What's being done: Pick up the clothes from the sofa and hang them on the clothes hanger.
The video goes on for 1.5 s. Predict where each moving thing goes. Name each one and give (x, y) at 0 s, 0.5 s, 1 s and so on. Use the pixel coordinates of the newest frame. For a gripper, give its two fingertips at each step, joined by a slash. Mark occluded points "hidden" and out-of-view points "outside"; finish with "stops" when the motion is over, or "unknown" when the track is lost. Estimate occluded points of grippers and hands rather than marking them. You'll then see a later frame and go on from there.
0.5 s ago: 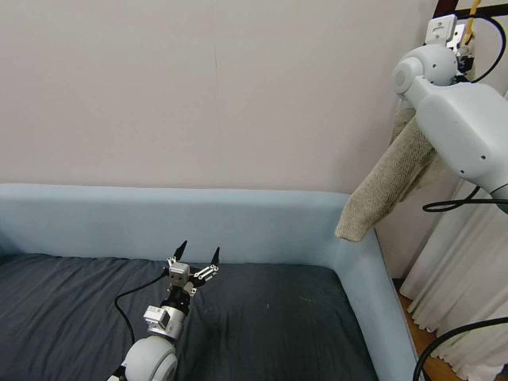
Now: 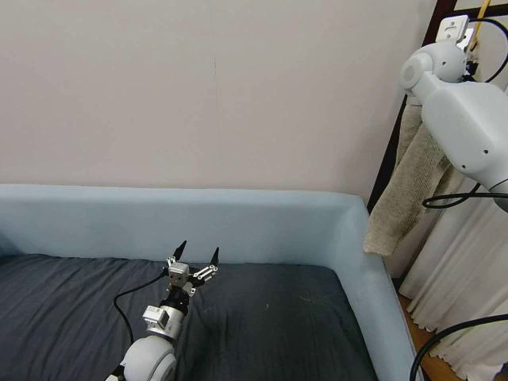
beige knit sweater: (443, 138) (430, 137) stops
yellow clothes hanger: (471, 52) (460, 56) stops
robot's left gripper: (187, 243)/(217, 249) (185, 244)/(215, 250) (174, 246)/(205, 247) (142, 264)/(177, 258)
robot's right gripper: (466, 62)/(462, 63) (451, 73)/(442, 72) (445, 66)/(412, 65) (372, 182)/(337, 187)

